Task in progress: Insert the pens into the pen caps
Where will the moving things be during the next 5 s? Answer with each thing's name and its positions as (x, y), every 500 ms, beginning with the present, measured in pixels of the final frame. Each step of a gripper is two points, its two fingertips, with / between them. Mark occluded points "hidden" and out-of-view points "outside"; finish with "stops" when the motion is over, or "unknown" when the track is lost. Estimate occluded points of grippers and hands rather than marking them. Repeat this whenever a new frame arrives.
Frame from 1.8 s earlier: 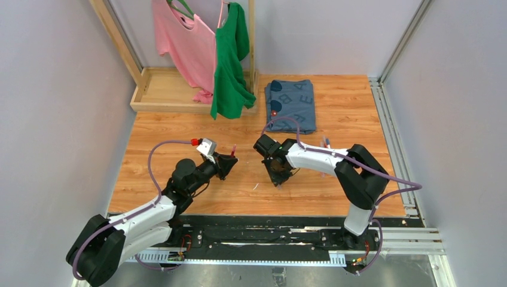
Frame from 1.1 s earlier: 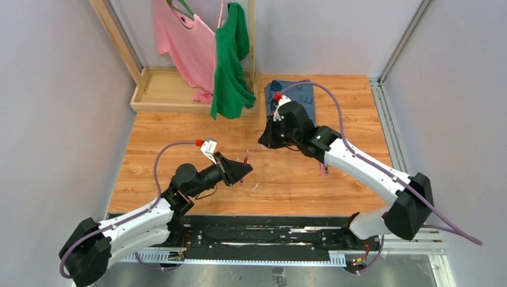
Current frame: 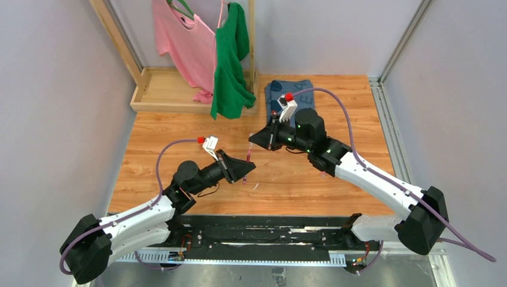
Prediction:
red pen: (247, 166) (248, 165) (248, 165) (248, 164) (249, 162) (249, 161) (249, 160) (248, 162) (249, 169) (250, 173) (252, 175)
translucent pink pen cap: (251, 140) (251, 142) (252, 143) (253, 143) (253, 142) (252, 142) (252, 143) (251, 146) (253, 153) (255, 159) (256, 161)
robot's left gripper: (254, 164)/(255, 165) (255, 164)/(256, 164) (255, 163)/(256, 163) (256, 161)/(256, 162) (257, 161)/(257, 161) (256, 159)/(257, 160) (256, 162)/(257, 163) (254, 159)/(254, 160) (257, 171)/(257, 172) (258, 175)/(258, 176) (259, 176)/(259, 177)
robot's right gripper: (251, 138)/(252, 137) (251, 140)/(251, 139) (250, 142)/(250, 141) (252, 141)/(253, 141) (253, 141)/(254, 140) (251, 142)/(252, 142) (251, 145)/(251, 145) (263, 154)/(268, 149) (257, 151)/(260, 144) (253, 154)/(254, 148) (253, 157)/(253, 155)

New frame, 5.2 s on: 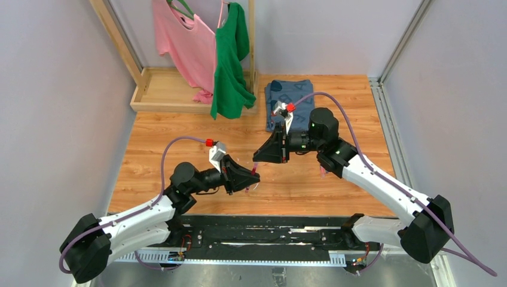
red pen: (252, 176) (251, 178) (250, 179) (248, 184) (248, 185) (257, 180) (300, 166) (317, 165) stops
translucent pink pen cap: (256, 163) (256, 165) (254, 166) (252, 170) (252, 171) (261, 167) (302, 154) (315, 152) stops
robot's left gripper: (259, 176)/(260, 177) (258, 178)/(259, 179) (257, 178)/(257, 180) (256, 181)/(256, 182) (254, 181)/(254, 182) (252, 166)/(255, 176) (233, 156)/(245, 165) (230, 161)/(243, 167) (227, 161)/(242, 166) (194, 141)/(211, 137) (159, 145)/(178, 135)
robot's right gripper: (253, 158)/(253, 157) (252, 162)/(252, 161) (250, 165)/(250, 163) (249, 170)/(249, 169) (247, 168)/(247, 167) (255, 161)/(256, 160) (301, 148)/(303, 147) (315, 147)/(317, 147) (312, 145)/(320, 144) (332, 134)/(343, 135) (356, 148)/(368, 152)

